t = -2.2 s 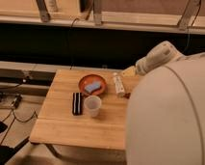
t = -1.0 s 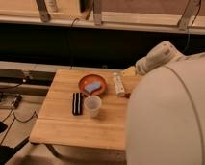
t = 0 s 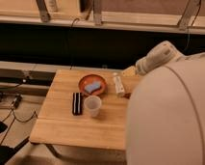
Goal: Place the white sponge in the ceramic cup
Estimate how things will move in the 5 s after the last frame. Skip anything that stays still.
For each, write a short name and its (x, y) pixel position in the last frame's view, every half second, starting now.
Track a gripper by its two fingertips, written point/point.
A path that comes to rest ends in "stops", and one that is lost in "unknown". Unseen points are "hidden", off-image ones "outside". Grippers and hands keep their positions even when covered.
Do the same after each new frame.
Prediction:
robot's right gripper: (140, 69)/(121, 77) (137, 67)/(117, 70) (125, 67)/(105, 66) (125, 71)/(104, 72) (109, 82)/(90, 84) (99, 79)/(79, 81) (100, 80)/(81, 82) (103, 85)/(85, 84) (98, 84)/(80, 83) (99, 84)/(81, 83) (99, 86)/(82, 83)

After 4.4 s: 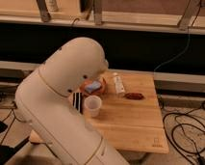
light blue sponge: (93, 87) (92, 87) (92, 87) (90, 88) (88, 87) (87, 87) hidden hidden hidden hidden hidden
robot's right gripper: (98, 84)/(80, 83) (98, 86)/(81, 83) (101, 88)/(84, 83) (97, 90)/(80, 88) (91, 92)/(79, 91) (86, 90)/(84, 90) (89, 79)/(88, 79) (95, 75)/(94, 75) (102, 71)/(100, 71) (105, 73)/(104, 73) (105, 78)/(104, 78)

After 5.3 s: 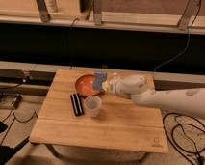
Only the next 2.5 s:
light blue sponge: (100, 82) (98, 87) (97, 90) (94, 92) (93, 93) (93, 97)
robot's right gripper: (103, 85)/(102, 85) (101, 91)/(100, 92) (100, 95)/(99, 95) (97, 98)/(96, 98) (102, 96)/(90, 100) (105, 95)/(88, 101)

